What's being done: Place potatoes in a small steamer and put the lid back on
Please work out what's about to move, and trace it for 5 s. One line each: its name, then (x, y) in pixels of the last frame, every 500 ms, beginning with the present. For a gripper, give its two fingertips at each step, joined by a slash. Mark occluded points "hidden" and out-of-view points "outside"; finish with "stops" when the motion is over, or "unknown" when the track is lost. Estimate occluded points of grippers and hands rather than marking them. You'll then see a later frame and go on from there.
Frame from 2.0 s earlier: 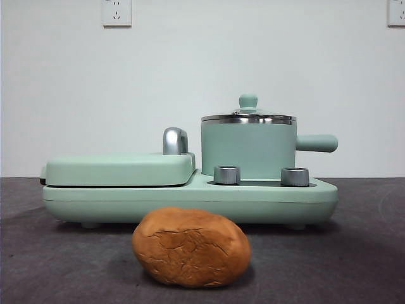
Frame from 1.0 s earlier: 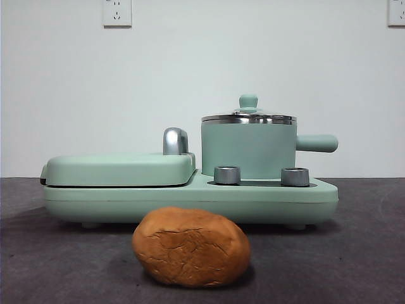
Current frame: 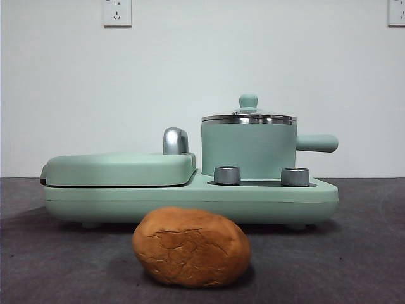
glass lid with green knob: (249, 113) (249, 113) (249, 113) (249, 113) (249, 113) (249, 113) (249, 113) (248, 111) (240, 63) (202, 21) (135, 5)
left gripper: outside outside (192, 43)/(216, 32) (230, 72)/(255, 63) (241, 100)/(267, 95) (242, 108)/(267, 106) (252, 107)/(264, 106) (253, 106)/(262, 105) (245, 53)/(254, 50) (231, 12)/(241, 8) outside

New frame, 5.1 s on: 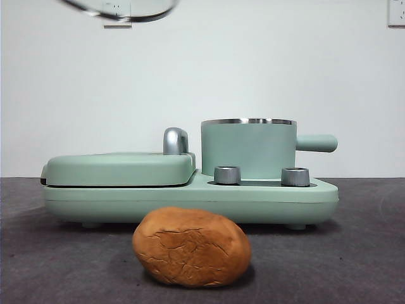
brown potato: (191, 247) (191, 247) (191, 247) (191, 247) (203, 234) (226, 158) (251, 54) (246, 63) (246, 112) hidden hidden
glass lid with green knob: (115, 0) (28, 0) (0, 0) (0, 0) (0, 0) (0, 0) (0, 0) (6, 0) stops
right gripper: outside (284, 42)/(274, 23) (205, 142)/(222, 140) (181, 219)/(198, 209) (194, 229)/(212, 220) (218, 151)/(240, 145) (241, 45)/(271, 42) (236, 56)/(260, 54) (236, 106)/(257, 103) (238, 136)/(256, 133) (251, 72)/(277, 75)

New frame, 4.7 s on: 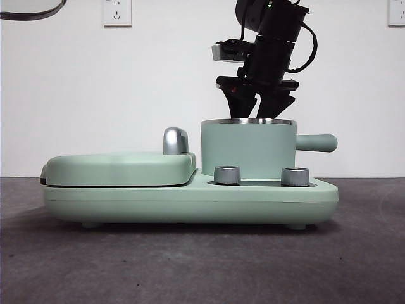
glass lid with green knob: (6, 0) (6, 0) (6, 0) (10, 0) (36, 0) (110, 10) (190, 36) (226, 65) (241, 93) (243, 101) (246, 104)
left gripper: outside outside outside outside outside outside (218, 34)/(230, 30) (230, 53)/(241, 49) (244, 84)/(254, 80) (247, 92)/(256, 89) (249, 95)/(259, 92)
right gripper: (239, 139)/(256, 136) (256, 42)/(287, 48) outside outside outside outside outside outside outside outside outside

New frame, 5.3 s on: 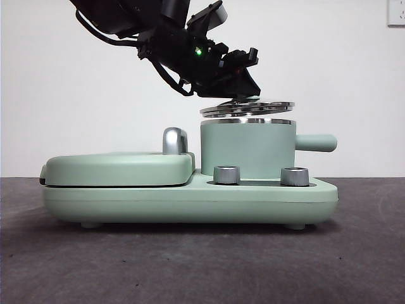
left gripper: (251, 97)/(260, 94) (252, 104)/(261, 101) (253, 108)/(263, 106) (241, 100)/(262, 96) (205, 69)/(234, 58) (119, 53)/(150, 35) (32, 54)/(68, 32) outside outside outside outside

